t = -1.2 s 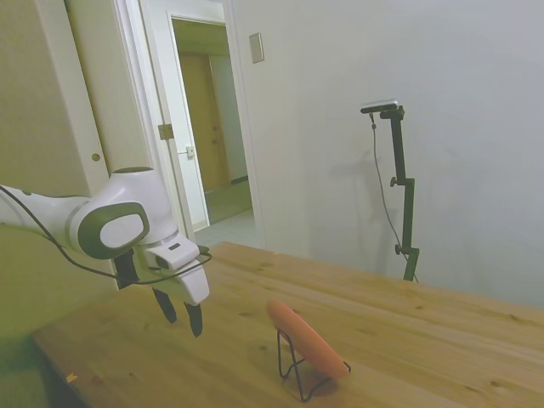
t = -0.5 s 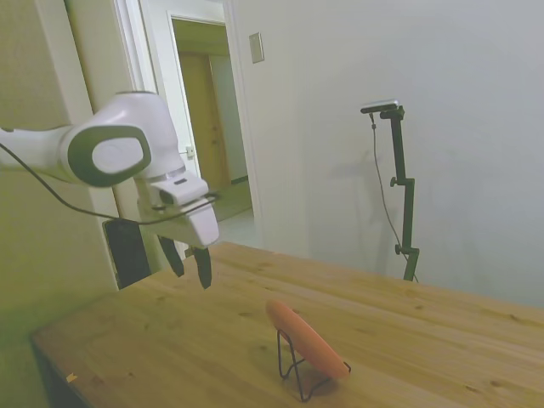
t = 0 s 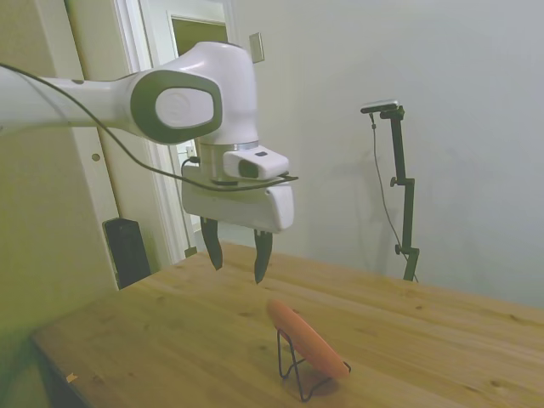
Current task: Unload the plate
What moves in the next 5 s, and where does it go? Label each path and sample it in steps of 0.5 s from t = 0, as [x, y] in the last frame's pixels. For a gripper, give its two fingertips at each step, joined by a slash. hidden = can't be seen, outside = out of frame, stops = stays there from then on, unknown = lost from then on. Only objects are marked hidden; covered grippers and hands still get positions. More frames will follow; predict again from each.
salmon pink plate: [308, 339] [308, 339] [308, 339] [308, 339] [308, 339] [308, 339] [308, 339] [306, 339] [308, 343] [321, 328] [339, 276]
black wire plate stand: [308, 367] [308, 367] [308, 367] [308, 367] [308, 367] [308, 367] [308, 367] [306, 368] [309, 370] [320, 372] [325, 371]
gripper: [261, 277]/[222, 264] [282, 268]/[236, 256] [309, 279]/[259, 268] [304, 291]/[258, 278] [307, 306]/[266, 293] [294, 312]/[254, 296] [293, 319]/[255, 302] [285, 319]/[263, 309] [289, 321]/[273, 314] [290, 296]/[290, 296] [299, 237]/[299, 237]

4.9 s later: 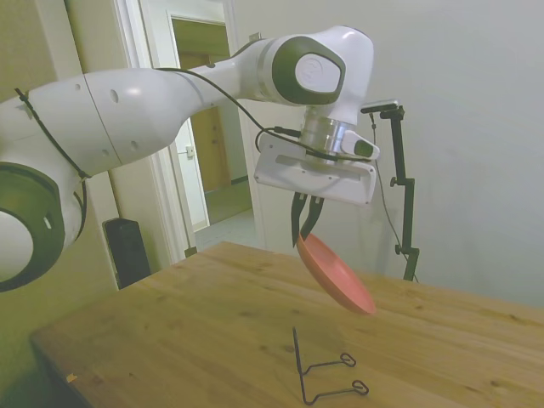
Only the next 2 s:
salmon pink plate: [337, 275] [347, 284] [356, 295] [357, 311] [361, 319]
gripper: [298, 247]/[298, 247] [307, 233]/[307, 233] [322, 283]/[322, 283] [323, 298]/[323, 298] [325, 301]/[324, 301]

